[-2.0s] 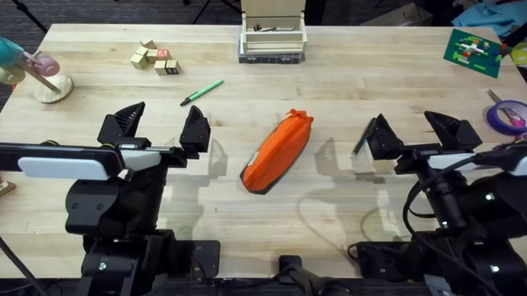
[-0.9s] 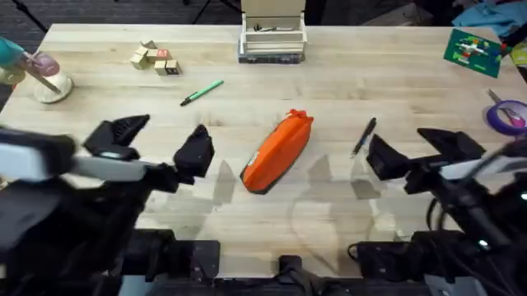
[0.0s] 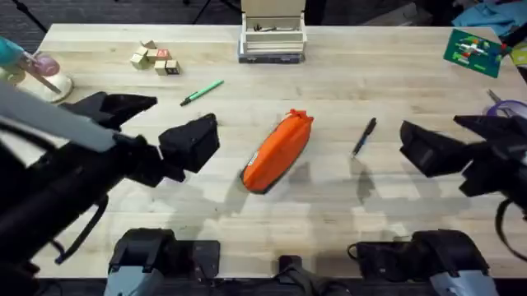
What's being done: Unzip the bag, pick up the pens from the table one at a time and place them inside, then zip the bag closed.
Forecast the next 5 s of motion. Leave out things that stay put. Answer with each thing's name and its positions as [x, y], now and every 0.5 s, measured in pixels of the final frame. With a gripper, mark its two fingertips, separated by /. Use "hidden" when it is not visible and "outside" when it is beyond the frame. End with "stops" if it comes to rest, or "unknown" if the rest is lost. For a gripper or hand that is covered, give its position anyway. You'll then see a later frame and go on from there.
robot's left gripper: [156, 98]/[208, 110] [188, 121]/[230, 142] [198, 142]/[235, 174] [201, 141]/[237, 174] [224, 142]/[252, 177] [248, 152]/[270, 190] [249, 153]/[275, 179] [251, 152]/[277, 176] [251, 152]/[277, 175] [261, 161]/[265, 164] [262, 162]/[262, 162]
robot's right gripper: [408, 119]/[459, 115] [405, 105]/[454, 104] [409, 95]/[459, 94] [409, 96]/[459, 93] [410, 92]/[462, 88] stops

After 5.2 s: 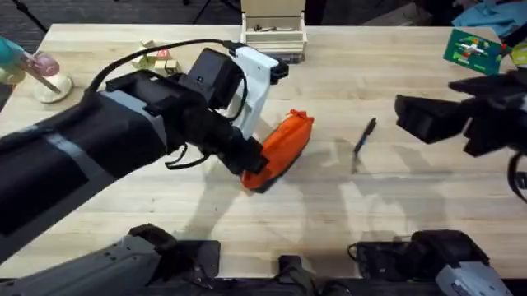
orange zippered pouch: [278, 151] [278, 151] [278, 151] [278, 151] [278, 151] [278, 151] [278, 151] [278, 152] [278, 151] [282, 147] [287, 142]
robot's right gripper: [401, 93]/[452, 81] [355, 87]/[388, 76] [325, 91]/[352, 81] [319, 89]/[346, 79] [299, 105]/[323, 94] [284, 115]/[306, 103] [289, 115]/[299, 109] [295, 111]/[296, 111] [296, 110]/[296, 109] [303, 97]/[303, 97] [307, 96]/[307, 96]

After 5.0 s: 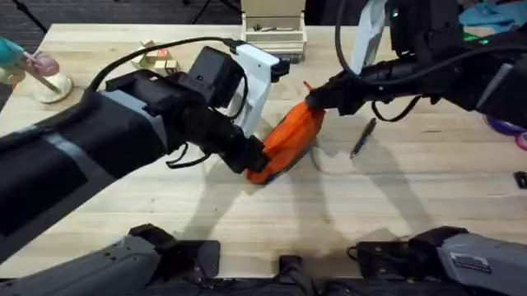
orange zippered pouch: [287, 142] [278, 143] [270, 143] [266, 144] [263, 145] [266, 148] [275, 150] [283, 152] stops
robot's left gripper: [264, 160]/[264, 160] [263, 161]/[263, 161] [258, 167]/[258, 167] [257, 169]/[257, 169] [257, 170]/[257, 170] [258, 167]/[258, 167] [266, 156]/[266, 156] stops
robot's right gripper: [307, 96]/[307, 96] [304, 94]/[304, 94] [271, 107]/[271, 107] [260, 114]/[260, 114] [253, 122]/[253, 121] [238, 154]/[257, 113] [287, 118]/[313, 89] [323, 88]/[355, 60] [329, 90]/[364, 69] [342, 116]/[378, 98] [343, 123]/[379, 105]

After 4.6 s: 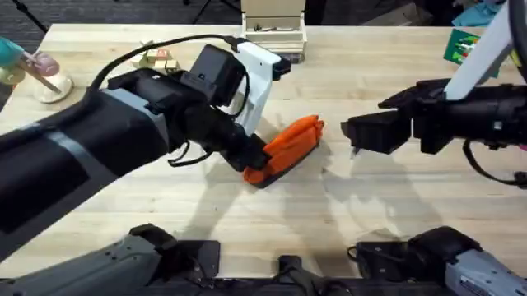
orange zippered pouch: [283, 152] [283, 152] [283, 152] [283, 152] [283, 152] [283, 152] [283, 152] [283, 152] [283, 151] [286, 151] [272, 159]
robot's right gripper: [343, 120]/[379, 102] [343, 123]/[379, 105] [332, 125]/[366, 114] [324, 127]/[356, 118] [315, 125]/[347, 119] [307, 128]/[336, 123] [305, 129]/[324, 125] [312, 127]/[316, 127] [313, 127]/[314, 127] [318, 122]/[318, 122] [292, 136]/[292, 136]

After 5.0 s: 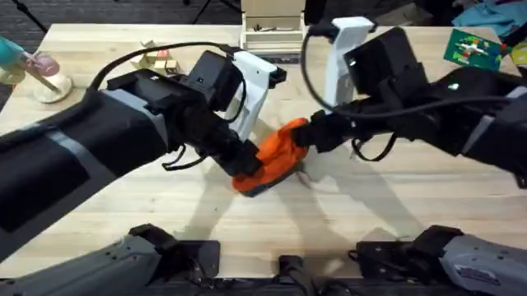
orange zippered pouch: [272, 159] [268, 158] [266, 155] [273, 125] [285, 131] [297, 138] [301, 141] stops
robot's left gripper: [256, 164]/[256, 164] [253, 165]/[254, 165] [252, 163]/[252, 163] [259, 140]/[259, 140] [253, 119]/[280, 142] [256, 117]/[285, 142] [256, 117]/[285, 141] [255, 114]/[285, 139] [252, 101]/[284, 133] [253, 109]/[278, 149] [260, 121]/[280, 156]
robot's right gripper: [292, 136]/[292, 136] [283, 139]/[283, 139] [274, 137]/[274, 137] [262, 125]/[262, 125] [255, 139]/[286, 113] [333, 89]/[389, 53] [360, 93]/[415, 73] [379, 80]/[418, 85] [376, 84]/[406, 92] [371, 88]/[400, 95] [370, 89]/[400, 95]

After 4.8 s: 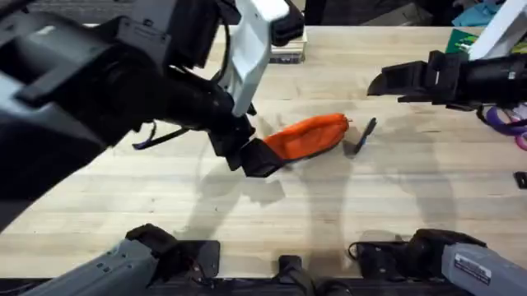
robot's left gripper: [258, 113]/[280, 152] [265, 127]/[283, 158] [269, 137]/[282, 157] [275, 146]/[275, 146] stops
robot's right gripper: [370, 88]/[400, 95] [370, 89]/[400, 95] [370, 89]/[400, 95] [370, 89]/[400, 96] [370, 95]/[396, 100] [366, 97]/[381, 108] [369, 99]/[385, 107] [369, 97]/[386, 103] [359, 100]/[369, 110] [336, 110]/[346, 117] [335, 112]/[344, 117]

